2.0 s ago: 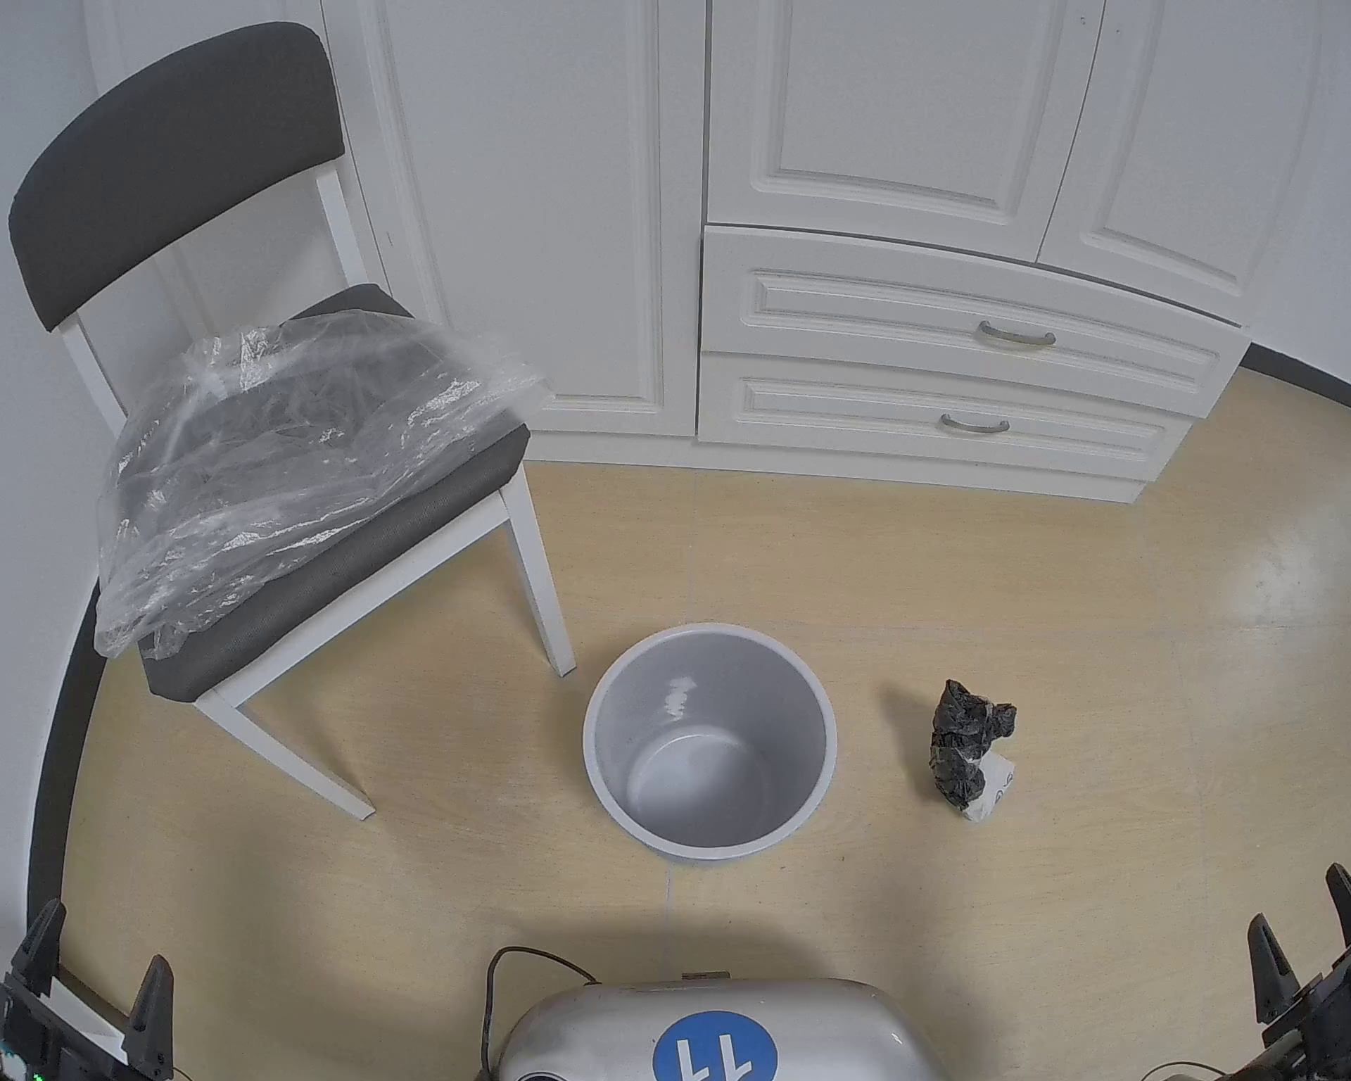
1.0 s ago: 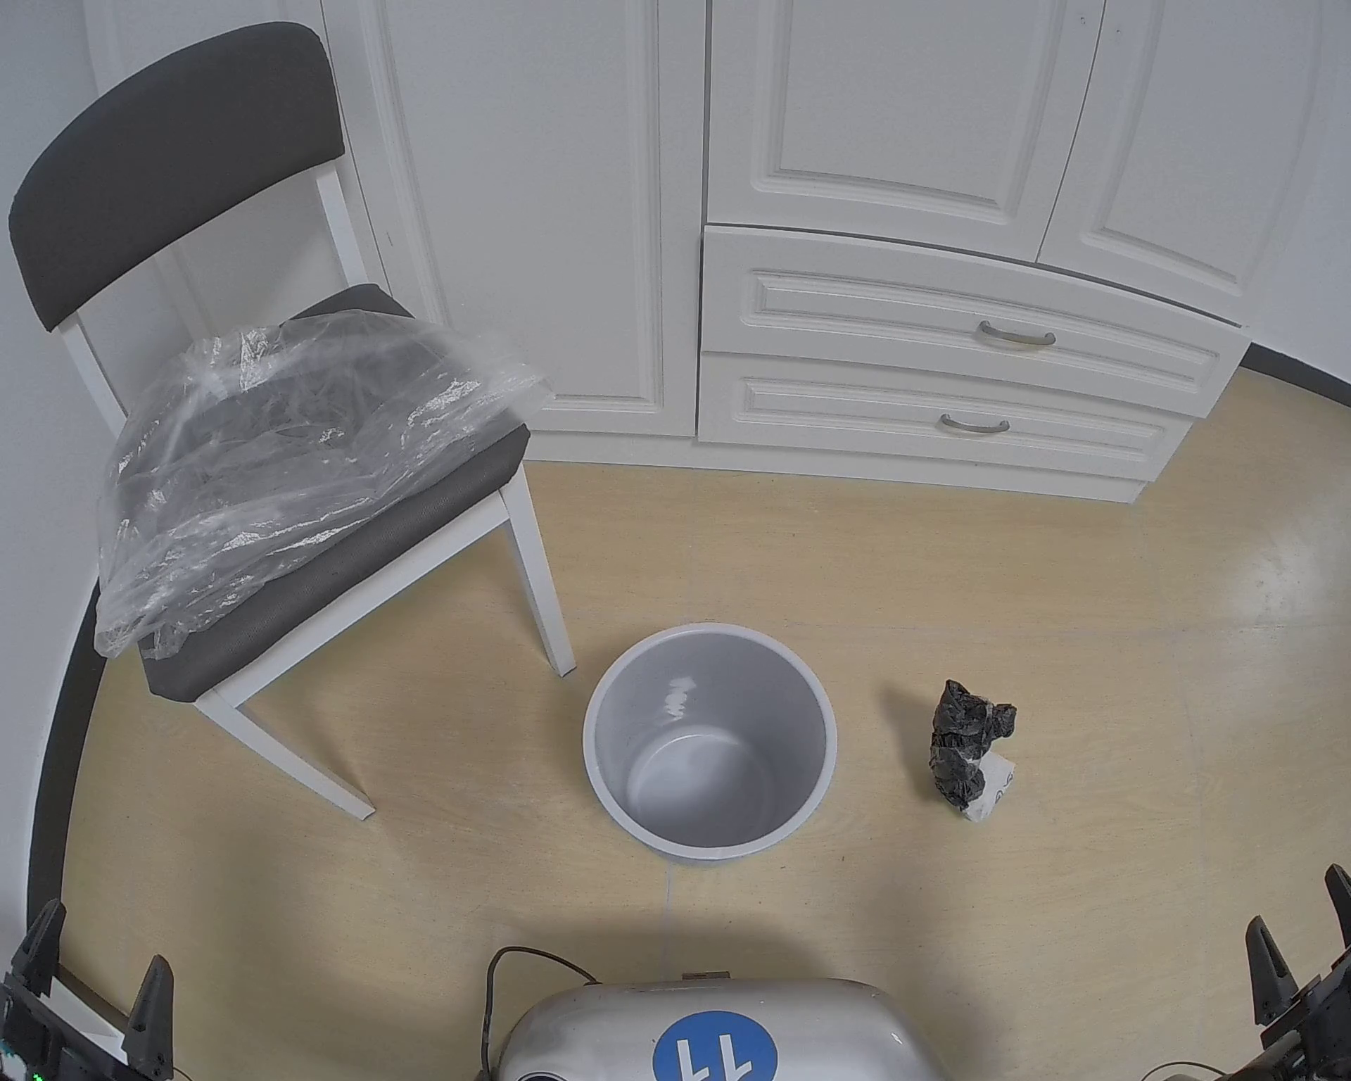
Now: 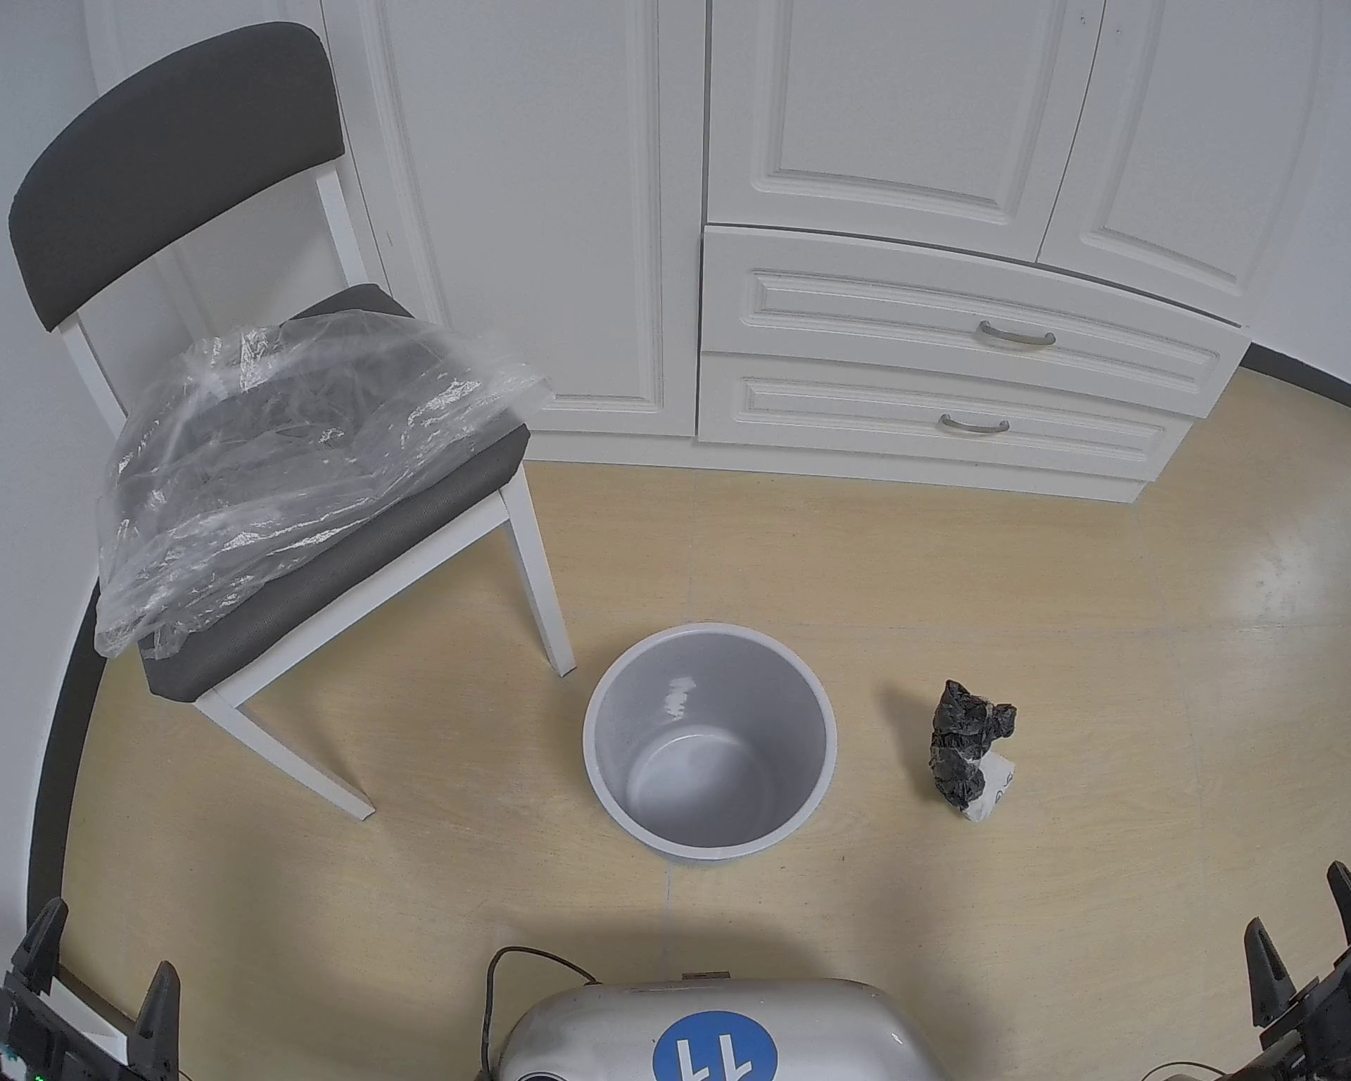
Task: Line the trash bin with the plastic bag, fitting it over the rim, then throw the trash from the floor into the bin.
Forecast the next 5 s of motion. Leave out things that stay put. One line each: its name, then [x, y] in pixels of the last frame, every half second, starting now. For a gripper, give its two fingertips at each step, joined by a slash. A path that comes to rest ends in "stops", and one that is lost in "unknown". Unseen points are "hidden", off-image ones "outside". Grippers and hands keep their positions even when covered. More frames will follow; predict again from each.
robot's left gripper: [64, 904]/[167, 964] [37, 880]/[129, 937] outside/[77, 862] [5, 604]/[104, 641] [0, 605]/[99, 641] [8, 619]/[89, 655] [13, 643]/[91, 677] [12, 649]/[88, 681] [33, 602]/[108, 635] [51, 592]/[122, 603] [59, 551]/[130, 558]
robot's right gripper: [1256, 922]/[1331, 869] [1329, 863]/outside [1317, 807]/outside [1319, 587]/outside [1295, 505]/outside [1210, 512]/[1283, 534] [1143, 529]/[1231, 553] [1226, 511]/[1305, 529] [1213, 530]/[1291, 538] [1193, 543]/[1273, 545] [1188, 546]/[1269, 547]

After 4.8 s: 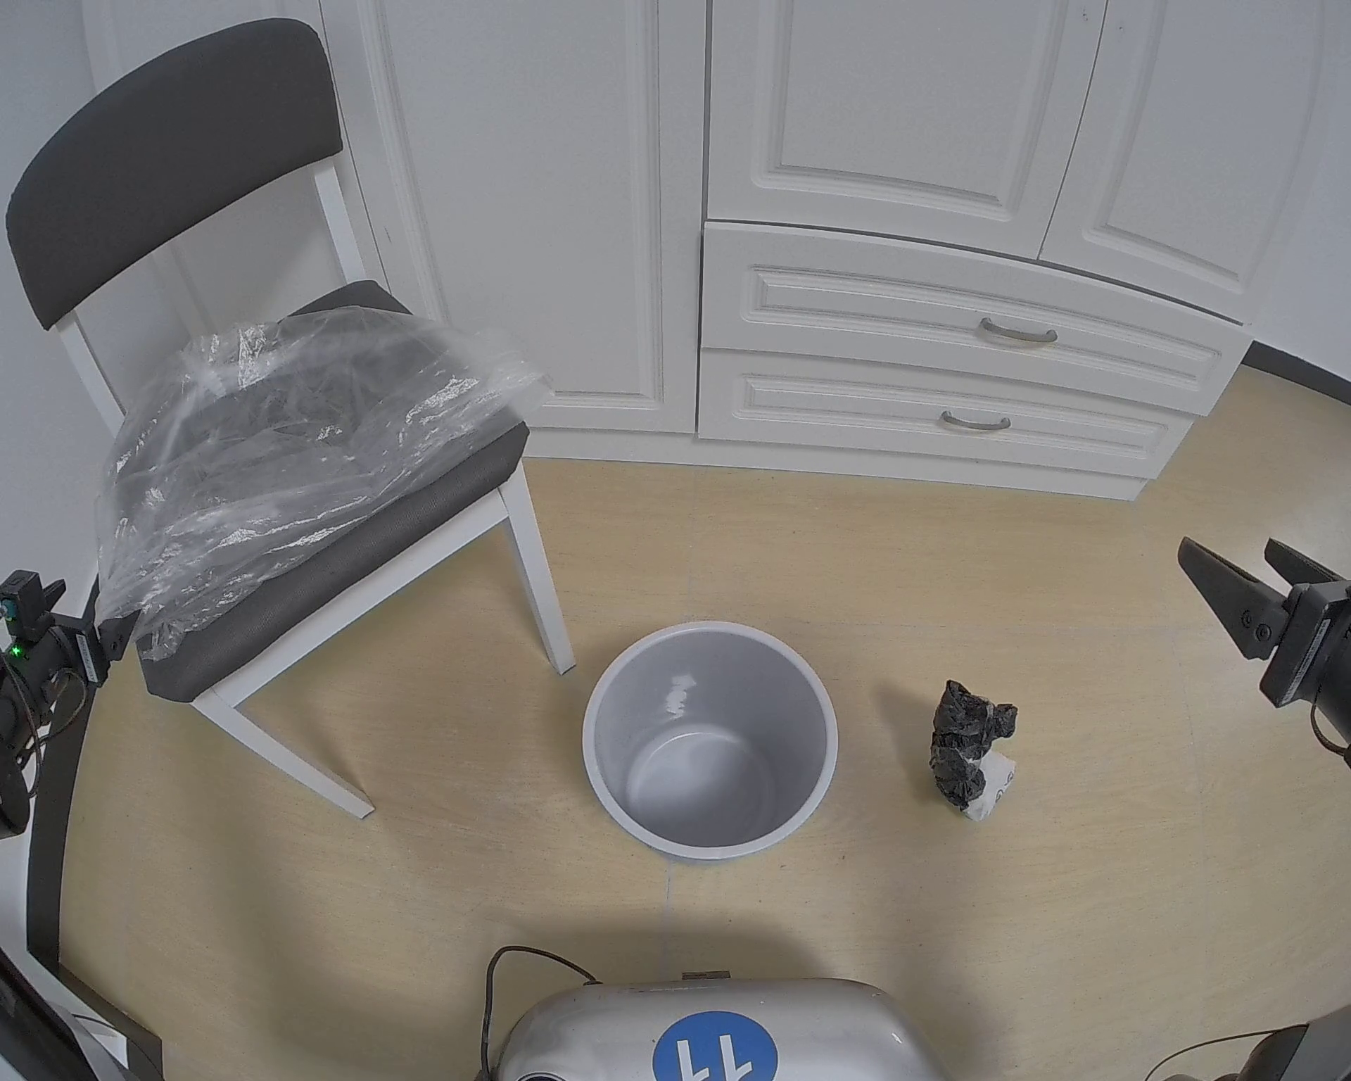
clear plastic bag: [293, 460] [295, 457] [295, 455] [293, 458] [297, 453] [330, 462] [350, 474] [352, 505] [338, 546] [329, 559] [323, 572]
robot's left gripper: [61, 586]/[133, 597] [75, 568]/[143, 567] [85, 572]/[143, 572] [110, 570]/[114, 570] [111, 531]/[115, 532] [162, 492]/[167, 492] [242, 386]/[246, 384] [207, 320]/[209, 318] [182, 338]/[184, 339] [169, 358]/[171, 362] [170, 370]/[172, 374]
robot's right gripper: [1189, 546]/[1270, 547] [1186, 548]/[1267, 548] [1184, 550]/[1265, 549] [1185, 551]/[1266, 548] [1189, 558]/[1271, 547] [1195, 574]/[1278, 556] [1174, 603]/[1261, 571] [1079, 557]/[1164, 521] [847, 599]/[984, 563] [725, 705]/[877, 657] [700, 672]/[855, 642]

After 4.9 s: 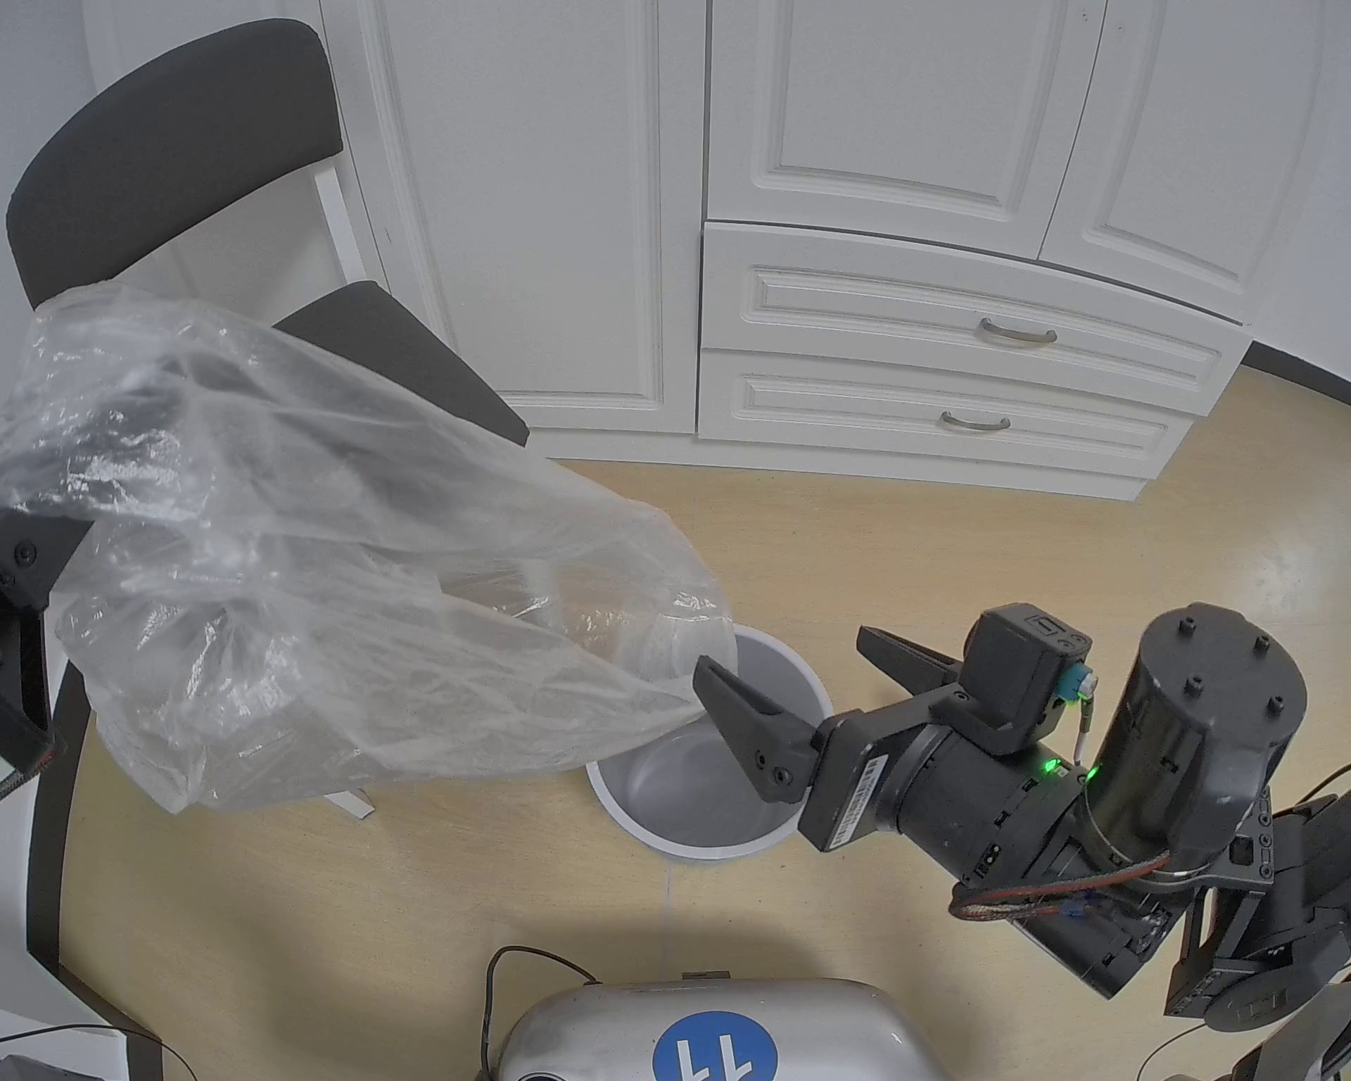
clear plastic bag: [321, 570] [332, 582] [344, 595] [348, 593] [349, 591] [347, 606] [344, 617] [347, 599] [345, 594] [340, 610] [344, 624]
robot's left gripper: [170, 369]/[172, 373] [155, 349]/[157, 353] [135, 322]/[136, 326] [113, 321]/[112, 325] [82, 335]/[79, 341] [44, 318]/[40, 325] outside outside outside stops
robot's right gripper: [706, 665]/[861, 636] [669, 748]/[824, 700] [627, 900]/[779, 813] [649, 829]/[803, 758] [700, 708]/[845, 689] [702, 674]/[831, 693] [722, 687]/[843, 705] [682, 644]/[794, 666] [651, 705]/[750, 694] [644, 778]/[748, 748] [651, 796]/[759, 752]

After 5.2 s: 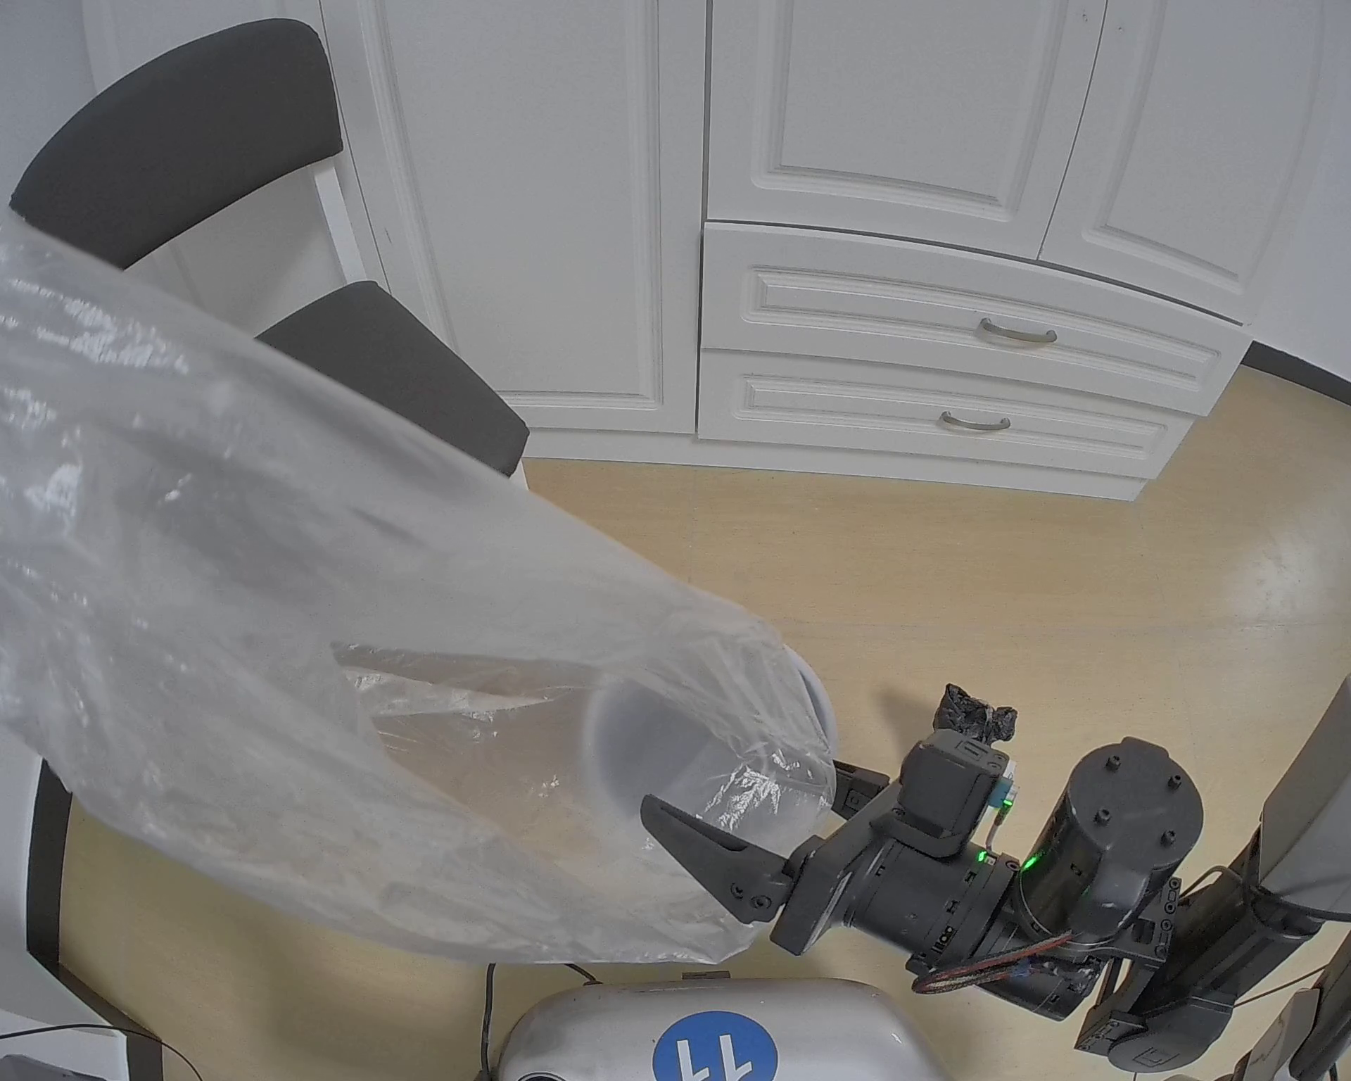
clear plastic bag: [348, 629] [340, 617] [343, 596] [342, 601] [355, 598] [372, 591] [419, 607] [572, 667] [653, 698] [652, 693] [636, 680]
robot's left gripper: outside outside outside outside outside outside [40, 364]/[35, 373] [288, 643]/[292, 656] [319, 628]/[326, 637] [283, 620]/[291, 628] [252, 626]/[259, 633]
robot's right gripper: [651, 807]/[762, 752] [645, 783]/[768, 739] [627, 716]/[755, 707] [633, 768]/[763, 747] [643, 755]/[773, 737] [723, 732]/[732, 731] [767, 689]/[774, 688] [963, 519]/[970, 518] [1034, 543]/[1042, 540] [1046, 624]/[1053, 619] [1081, 638]/[1088, 633]

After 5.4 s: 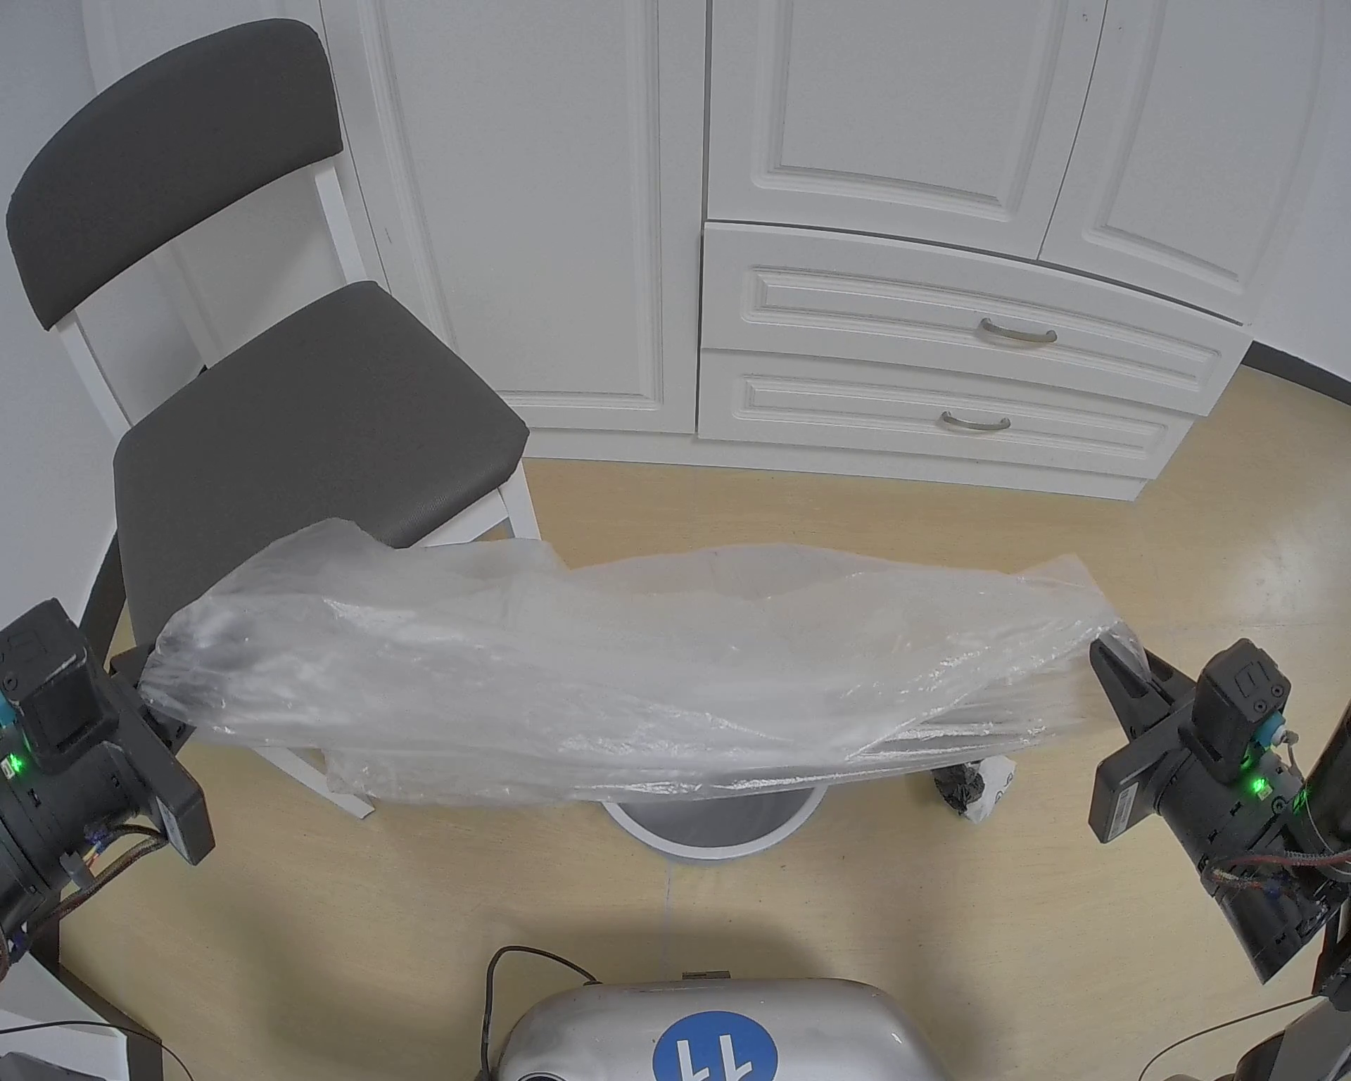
clear plastic bag: [623, 669] [627, 690] [641, 710] [670, 714] [688, 730] [706, 729] [723, 711] [705, 673] [683, 653] [698, 637] [709, 681]
robot's left gripper: [241, 621]/[249, 629] [255, 625]/[262, 632] [301, 630]/[310, 638] [408, 568]/[418, 576] [516, 626]/[526, 636] [542, 648]/[552, 658] [644, 616]/[655, 624] [624, 560]/[634, 566] [635, 537]/[644, 542] [673, 564]/[681, 568] [690, 614]/[698, 619]
robot's right gripper: [1100, 643]/[1108, 639] [1098, 649]/[1105, 645] [1071, 638]/[1079, 633] [1023, 635]/[1032, 629] [971, 732]/[979, 723] [863, 721]/[873, 711] [881, 658]/[890, 650] [796, 683]/[806, 678] [781, 618]/[789, 616] [799, 586]/[807, 585] [792, 631]/[799, 629]

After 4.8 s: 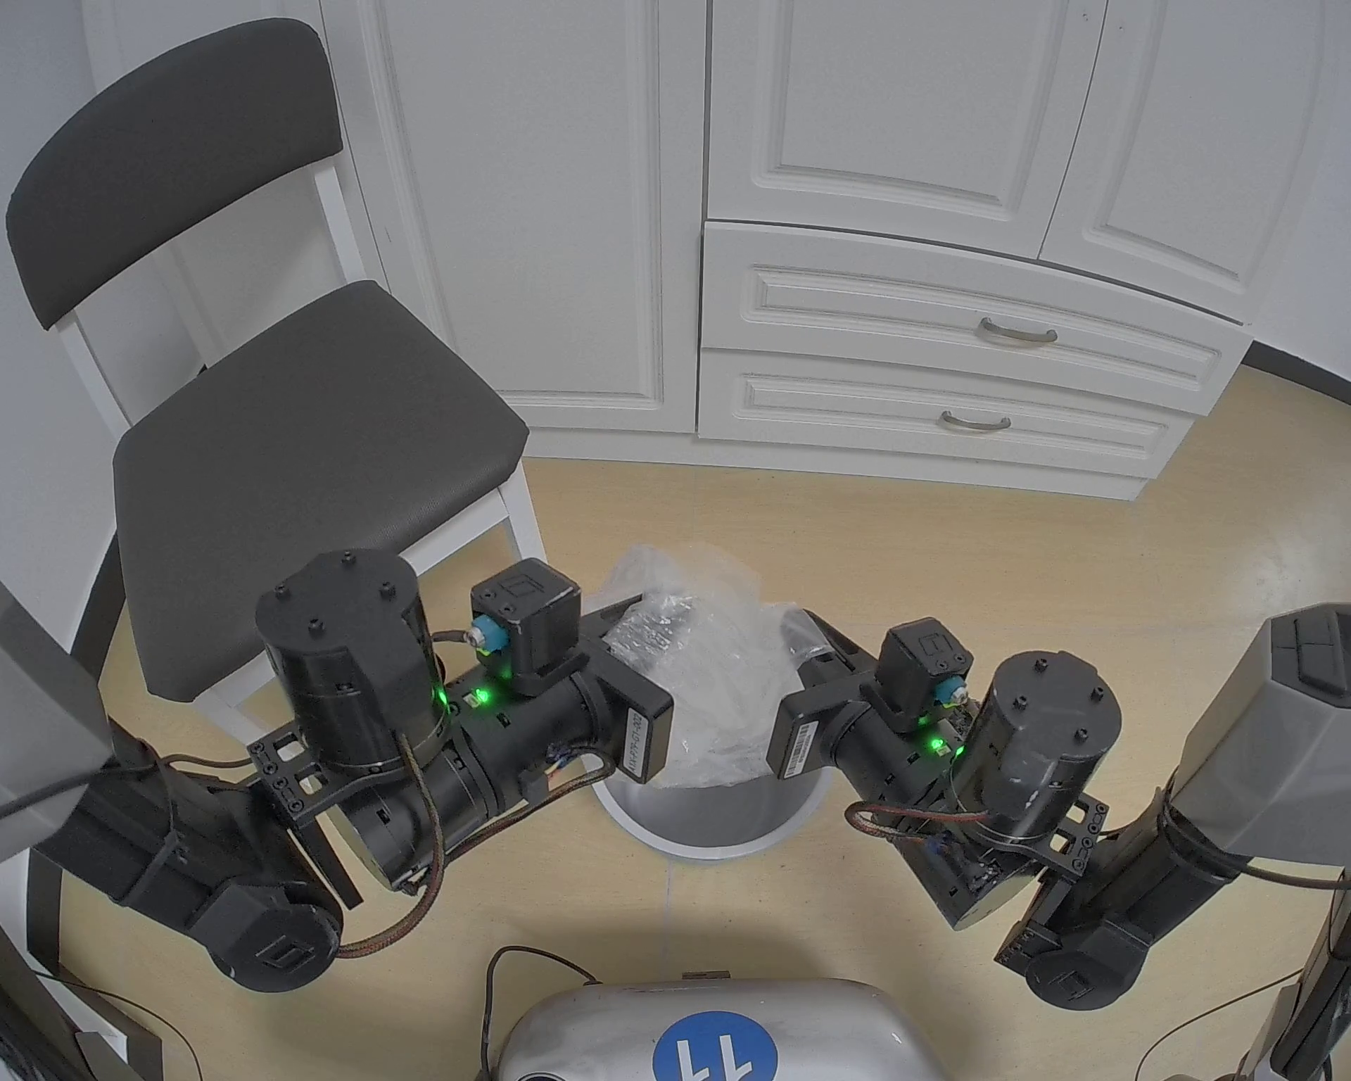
clear plastic bag: [703, 665] [717, 697] [725, 715] [720, 728] [711, 737] [702, 750] [702, 755] [706, 742] [710, 733] [715, 727] [718, 722]
robot's left gripper: [677, 596]/[685, 601] [703, 632]/[709, 637] [725, 660]/[731, 664] [704, 666]/[710, 669] [688, 680]/[693, 682] [679, 703]/[684, 705] [660, 716]/[665, 718] [603, 706]/[608, 709] [569, 681]/[574, 684] [553, 678]/[558, 681] [545, 672]/[549, 674]
robot's right gripper: [791, 618]/[798, 616] [787, 652]/[794, 651] [800, 655]/[806, 653] [784, 673]/[790, 671] [764, 691]/[770, 691] [752, 715]/[757, 714] [767, 708]/[772, 707] [840, 651]/[844, 651] [895, 664]/[900, 663] [914, 699]/[919, 698] [928, 715]/[933, 714]

